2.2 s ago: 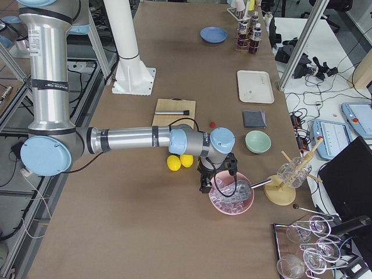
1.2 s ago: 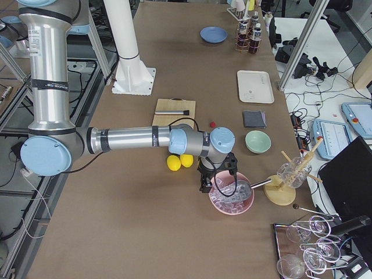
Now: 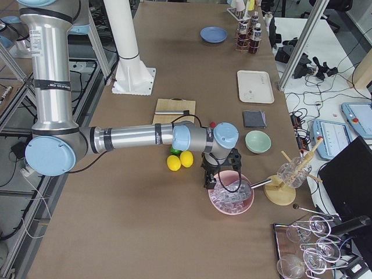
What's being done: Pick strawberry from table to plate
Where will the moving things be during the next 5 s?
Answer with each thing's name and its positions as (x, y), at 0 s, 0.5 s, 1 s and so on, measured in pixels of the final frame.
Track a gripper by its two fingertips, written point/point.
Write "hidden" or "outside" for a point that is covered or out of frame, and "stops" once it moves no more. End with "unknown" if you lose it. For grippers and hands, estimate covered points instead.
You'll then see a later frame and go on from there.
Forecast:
blue plate: (213, 35) (213, 35) (213, 35) (213, 35) (213, 35) (213, 35) (214, 36) (215, 37) (217, 50) (218, 63) (210, 77)
robot's left gripper: outside outside/(214, 1) (218, 11)/(216, 15) (218, 21)/(217, 25) (216, 24)/(215, 27) (215, 27)/(213, 30) (214, 29)/(213, 30) (215, 29)/(215, 29) (218, 36)/(218, 36) (216, 56)/(216, 56) (209, 69)/(209, 69)
robot's right gripper: (203, 167)/(206, 186) (214, 147)/(221, 164) (219, 121)/(223, 136) (219, 112)/(223, 126) (220, 111)/(224, 125) (220, 112)/(224, 125) (220, 111)/(225, 125) (220, 112)/(224, 125) (219, 112)/(224, 125) stops

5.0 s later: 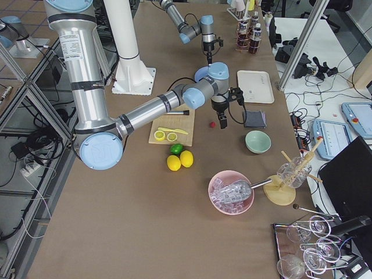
red strawberry: (213, 124) (213, 124) (213, 124) (213, 124) (213, 124) (213, 124) (213, 124) (213, 124) (213, 124) (213, 120) (213, 103)
robot's left gripper: (209, 69)/(209, 69) (208, 70)/(208, 71) (214, 54)/(215, 56) (214, 27)/(213, 29) (214, 5)/(212, 8) outside stops
robot's right gripper: (219, 114)/(223, 128) (219, 115)/(223, 128) (218, 113)/(222, 127) (217, 109)/(220, 121) (215, 108)/(218, 120) (214, 114)/(216, 125) (213, 117)/(215, 128) (211, 120)/(213, 128) (212, 121)/(213, 128) (212, 119)/(213, 123) (213, 100)/(213, 104)

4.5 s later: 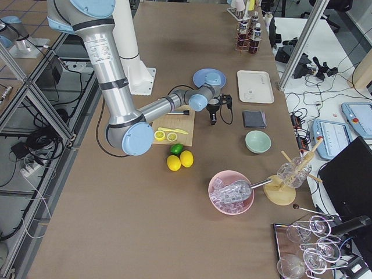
red strawberry: (213, 121) (213, 104) (214, 87) (213, 76) (212, 78) (210, 80) stops
robot's right gripper: (212, 120)/(213, 124) (213, 102)/(213, 106) (214, 80)/(213, 84) (215, 74)/(214, 78) (209, 78)/(208, 81) (210, 79)/(209, 83) (214, 73)/(213, 81) (223, 75)/(223, 85) (235, 99)/(239, 111) (228, 139)/(231, 155) (213, 175)/(214, 194)

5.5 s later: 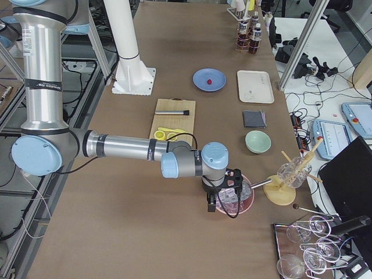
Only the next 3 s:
robot's right gripper: (211, 187)/(211, 208) (209, 180)/(208, 201) (206, 181)/(204, 202) stops

